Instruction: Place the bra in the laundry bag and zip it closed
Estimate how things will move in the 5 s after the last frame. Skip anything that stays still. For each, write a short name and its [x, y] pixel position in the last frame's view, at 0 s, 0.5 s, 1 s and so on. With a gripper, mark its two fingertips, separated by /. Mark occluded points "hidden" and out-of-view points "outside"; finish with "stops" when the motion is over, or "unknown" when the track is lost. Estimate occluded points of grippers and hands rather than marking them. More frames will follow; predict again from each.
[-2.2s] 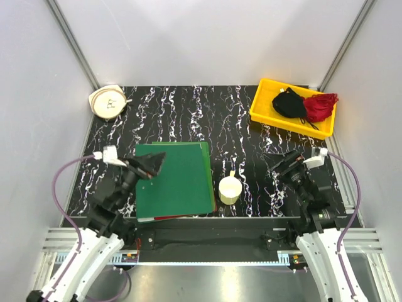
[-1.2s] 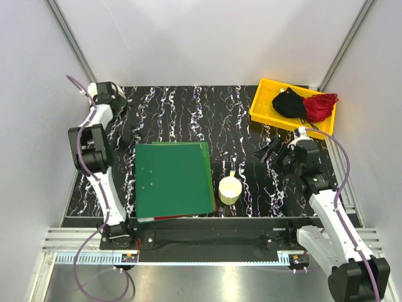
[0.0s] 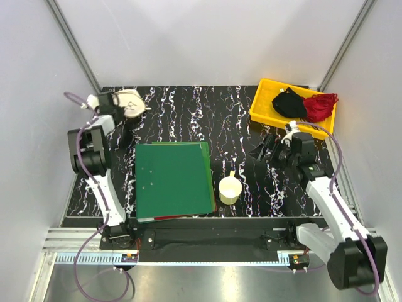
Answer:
white round laundry bag: [128, 103] [164, 117] [187, 128] [197, 130] stops
black bra: [290, 105] [290, 105] [290, 105] [290, 105] [290, 105] [290, 105] [290, 105] [290, 105] [293, 116] [270, 162] [256, 170]
robot's left gripper: [122, 112]/[122, 112] [171, 107]/[172, 107] [200, 107]/[217, 115] [156, 106]/[169, 103] [172, 130]/[185, 125] [196, 145]/[207, 143] [194, 147]/[206, 147] [192, 148]/[204, 148] [204, 152]/[216, 152] [214, 150]/[227, 149] [228, 148]/[242, 149]
robot's right gripper: [249, 153]/[264, 160] [245, 130]/[260, 137] [248, 123]/[264, 131] [241, 117]/[256, 124] [288, 91]/[303, 103] [279, 99]/[296, 106] [267, 108]/[285, 106] [285, 105]/[285, 105] [293, 111]/[293, 111] [252, 163]/[271, 165] [262, 162]/[281, 171]

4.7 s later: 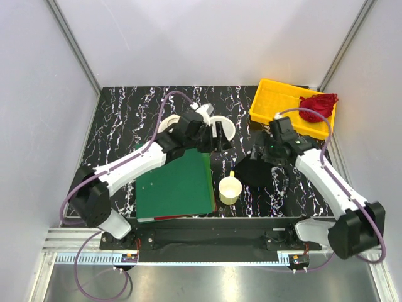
black bra: [256, 171] [257, 170] [260, 170] [261, 171] [258, 168] [256, 166] [254, 165] [252, 165] [251, 164] stops
robot's left gripper: [218, 147]/[232, 147] [230, 152]/[244, 154] [232, 152]/[244, 154] [236, 152]/[248, 153] [240, 154]/[250, 155] [242, 151]/[250, 151] [245, 151]/[249, 150] [248, 149]/[248, 149] [249, 150]/[249, 150] [246, 147]/[250, 147] [234, 145]/[246, 144]
robot's right gripper: [252, 157]/[273, 162] [260, 164]/[276, 173] [263, 169]/[276, 176] [263, 171]/[277, 180] [264, 170]/[273, 176] [266, 170]/[266, 170] [264, 167]/[264, 167] [261, 167]/[261, 167] stops

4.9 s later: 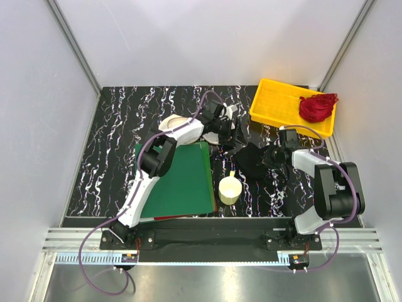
black bra: [252, 161] [252, 161] [252, 160] [248, 154] [228, 131] [202, 139] [192, 165] [194, 174] [196, 169] [197, 165] [196, 163]
robot's left gripper: [236, 146]/[247, 144] [239, 150]/[252, 150] [241, 154]/[248, 154] [243, 153]/[243, 153] [229, 117]/[229, 117] [189, 121]/[189, 121] [188, 158]/[188, 158] [191, 165]/[191, 165] [193, 160]/[193, 160] [192, 154]/[192, 154] [193, 152]/[193, 152]
robot's right gripper: [259, 165]/[259, 165] [259, 164]/[259, 164] [258, 163]/[258, 163] [255, 160]/[263, 164] [254, 133]/[271, 138] [225, 147]/[238, 137] [213, 136]/[222, 125] [203, 138]/[209, 134] [192, 149]/[197, 140] [188, 159]/[195, 150] [194, 165]/[199, 157]

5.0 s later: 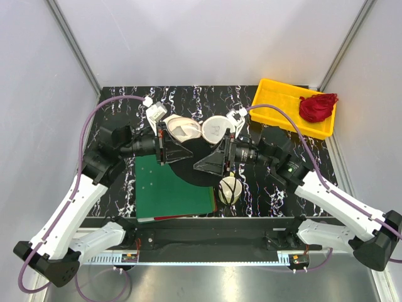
black bra: [196, 163] [195, 159] [195, 155] [196, 157] [206, 136] [209, 132] [209, 133] [210, 135] [206, 161] [205, 163] [205, 164]
robot's left gripper: [193, 152]/[193, 152] [192, 148]/[192, 148] [193, 145]/[193, 146] [193, 149]/[193, 149] [166, 127]/[180, 131] [163, 124]/[178, 121] [161, 123]/[175, 119] [166, 117]/[181, 116] [193, 134]/[202, 143] [200, 143]/[207, 153] [201, 145]/[208, 154]
robot's right gripper: [194, 165]/[199, 157] [200, 165]/[209, 156] [192, 162]/[199, 155] [197, 157]/[198, 155] [205, 139]/[205, 139] [209, 115]/[209, 115] [203, 113]/[203, 113] [209, 137]/[209, 137] [204, 161]/[204, 161] [203, 162]/[203, 162] [203, 164]/[203, 164]

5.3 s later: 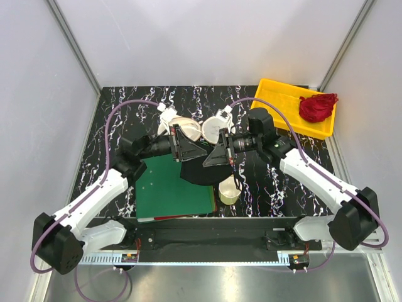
black bra: [206, 165] [196, 154] [194, 150] [192, 150] [192, 151] [193, 160] [197, 170] [199, 173] [197, 166] [195, 159] [196, 160]
robot's left gripper: [206, 150]/[207, 152] [201, 140]/[202, 141] [197, 138]/[197, 138] [196, 133]/[197, 133] [198, 136]/[198, 136] [201, 146]/[201, 146] [206, 155]/[207, 155] [209, 157]/[209, 157] [205, 154]/[205, 154] [199, 135]/[199, 135] [202, 136]/[202, 136]
robot's right gripper: [203, 164]/[203, 164] [209, 166]/[220, 162] [229, 166]/[246, 167] [212, 168]/[222, 172] [203, 163]/[212, 169] [203, 170]/[208, 166] [202, 173]/[203, 163] [201, 172]/[201, 163] [226, 190]/[231, 177] [220, 186]/[227, 182] [208, 169]/[211, 165]

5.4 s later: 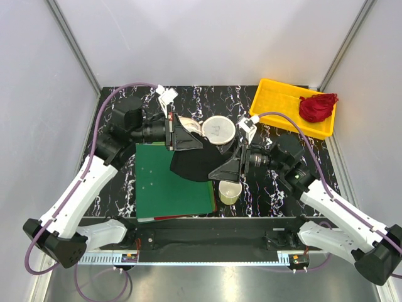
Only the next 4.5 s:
black bra: [197, 160] [195, 169] [193, 179] [192, 185] [189, 189] [186, 192] [186, 193] [190, 185] [189, 177] [192, 153]
robot's left gripper: [203, 144]/[203, 144] [204, 151]/[204, 151] [200, 159]/[200, 159] [202, 168]/[202, 168] [196, 178]/[196, 178] [195, 180]/[195, 180] [195, 180]/[195, 180] [201, 172]/[201, 172] [201, 164]/[201, 165] [172, 125]/[184, 135]
robot's right gripper: [209, 174]/[209, 165] [208, 177]/[208, 166] [216, 183]/[221, 167] [204, 168]/[208, 152] [217, 176]/[223, 158] [217, 192]/[222, 181] [207, 169]/[206, 149] [198, 189]/[191, 172] [193, 189]/[191, 183] [193, 163]/[194, 162]

